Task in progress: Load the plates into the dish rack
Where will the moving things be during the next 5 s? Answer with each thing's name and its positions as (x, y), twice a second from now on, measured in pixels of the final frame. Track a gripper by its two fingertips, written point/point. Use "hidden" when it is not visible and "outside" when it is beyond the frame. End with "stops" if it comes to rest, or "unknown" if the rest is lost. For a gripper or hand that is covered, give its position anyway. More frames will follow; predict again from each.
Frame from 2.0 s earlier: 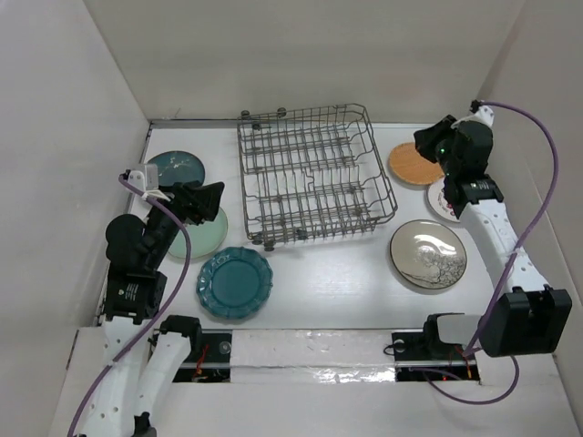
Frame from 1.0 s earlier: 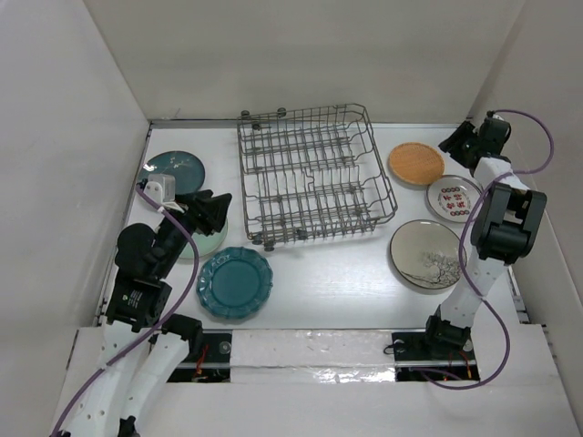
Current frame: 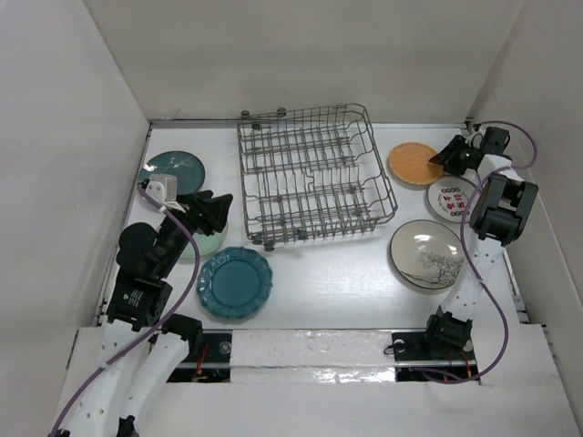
orange woven plate: (415, 164) (410, 158) (440, 96) (371, 112) (367, 139) (359, 154) stops
right gripper: (429, 160)/(442, 168) (432, 157)/(435, 160) (460, 98)/(461, 104) (388, 107)/(389, 112) (373, 131)/(376, 132) (361, 146)/(366, 146) (354, 151)/(363, 151) (348, 153)/(366, 152) (364, 154)/(383, 157) (411, 179)/(424, 190) (458, 204)/(465, 224)

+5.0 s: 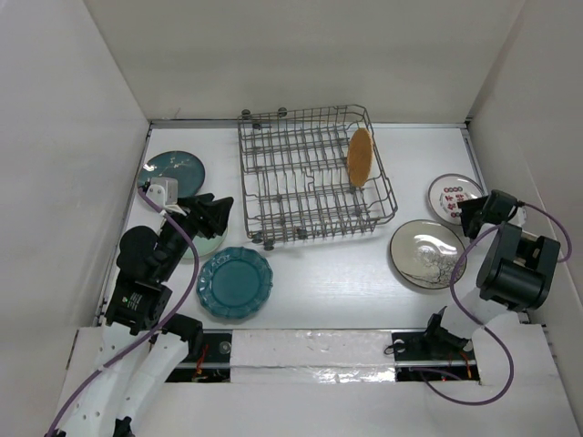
white plate with red characters: (457, 198) (457, 200) (457, 200) (450, 188) (451, 127) (362, 100) (351, 146) hidden (349, 158) stops
beige plate with tree pattern: (428, 255) (428, 255) (428, 255) (428, 255) (428, 255) (428, 255) (428, 255) (428, 255) (428, 255) (428, 254) (425, 244)
right gripper: (458, 204)/(465, 224) (462, 206)/(466, 222) (462, 213)/(465, 221) (458, 208)/(461, 210) (460, 150)/(463, 150) (377, 114)/(380, 117) (349, 148)/(353, 148) (338, 161)/(348, 160) (372, 171)/(380, 185) (419, 240)/(432, 252) (425, 220)/(437, 234)

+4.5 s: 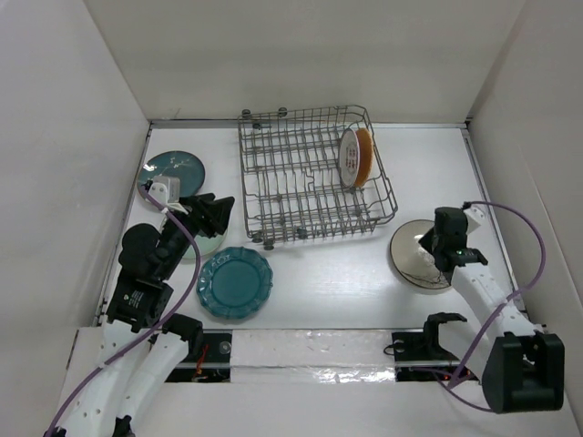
beige plate with tree pattern: (428, 255) (425, 244) (422, 234) (420, 227) (420, 227) (418, 219) (464, 212) (412, 131) (362, 117) (340, 128) (338, 142)
right gripper: (419, 241)/(432, 253) (425, 221)/(436, 235) (430, 202)/(441, 218) (438, 206)/(447, 225) (437, 239)/(446, 258) (436, 240)/(438, 245) (475, 232)/(479, 232) (437, 151)/(439, 154) (387, 124)/(389, 128) (349, 126)/(352, 127) (336, 141)/(341, 142)

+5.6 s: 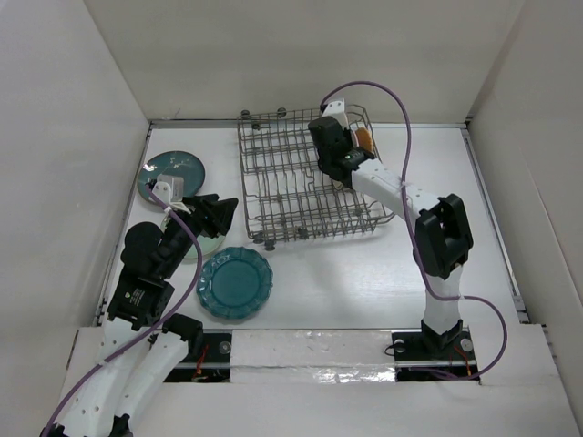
teal scalloped plate: (234, 283) (234, 283) (234, 283) (232, 284) (258, 290) (280, 212) (327, 145) (330, 156) stops
left gripper: (238, 199)/(218, 195) (235, 198)/(218, 195) (233, 198)/(219, 195) (232, 198)/(218, 195) (230, 197)/(215, 195) (215, 195)/(199, 194) (221, 196)/(205, 194) (225, 196)/(209, 194) (226, 196)/(210, 194) (226, 196)/(210, 194) (213, 195)/(191, 193)
right gripper: (325, 157)/(332, 157) (312, 207)/(322, 216) (288, 270)/(300, 281) (251, 284)/(257, 286) (285, 290)/(288, 293) (308, 214)/(312, 217) (330, 152)/(335, 152) (324, 155)/(329, 155) (324, 158)/(332, 158) (319, 161)/(337, 161) (296, 195)/(311, 206)

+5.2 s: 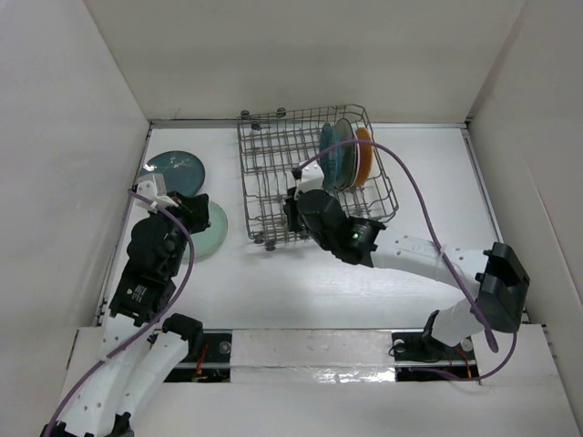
light green flower plate: (194, 229) (194, 229) (194, 229) (194, 229) (194, 229) (197, 231) (196, 239) (191, 245) (203, 239) (214, 234) (214, 234)
left gripper: (207, 195)/(182, 193) (219, 239)/(187, 219) (217, 253)/(182, 248) (209, 249)/(187, 248) (204, 251)/(193, 251) (199, 254)/(192, 254) (187, 259)/(181, 259) (181, 260)/(174, 260) (192, 255)/(184, 255) (204, 251)/(192, 250) (207, 253)/(190, 252)
right gripper: (286, 211)/(297, 228) (307, 226)/(323, 249) (313, 237)/(335, 260) (311, 241)/(335, 264) (312, 241)/(336, 263) (313, 243)/(337, 265) (312, 243)/(337, 265) (307, 245)/(332, 266) (306, 244)/(330, 265) stops

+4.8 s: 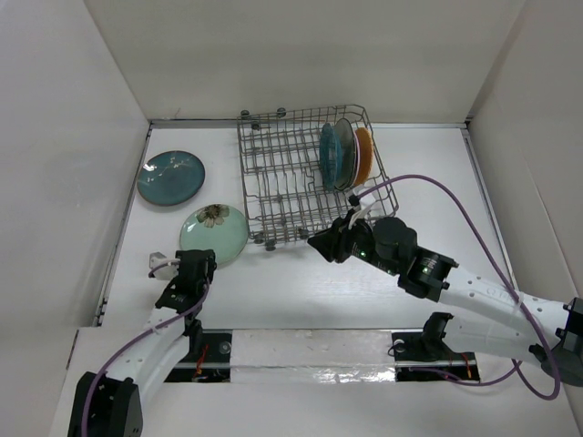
light green flower plate: (214, 234) (213, 233) (190, 226) (187, 198) (229, 188) (255, 184) (277, 177) (306, 150) (320, 149) (321, 156) (322, 158)
left gripper: (210, 251)/(188, 250) (203, 255)/(193, 254) (181, 248)/(175, 248) (176, 223)/(172, 222) (208, 210)/(205, 207) (223, 201)/(216, 200) (217, 185)/(196, 190) (209, 196)/(188, 202) (207, 204)/(185, 209) (209, 204)/(183, 206) (224, 197)/(196, 187)
right gripper: (308, 240)/(330, 261) (309, 240)/(331, 261) (305, 240)/(328, 261) (277, 225)/(301, 243) (253, 191)/(274, 205) (259, 194)/(278, 204) (285, 185)/(292, 189) (310, 158)/(315, 159) (316, 154)/(321, 154) (314, 161)/(321, 161) (308, 166)/(327, 166)

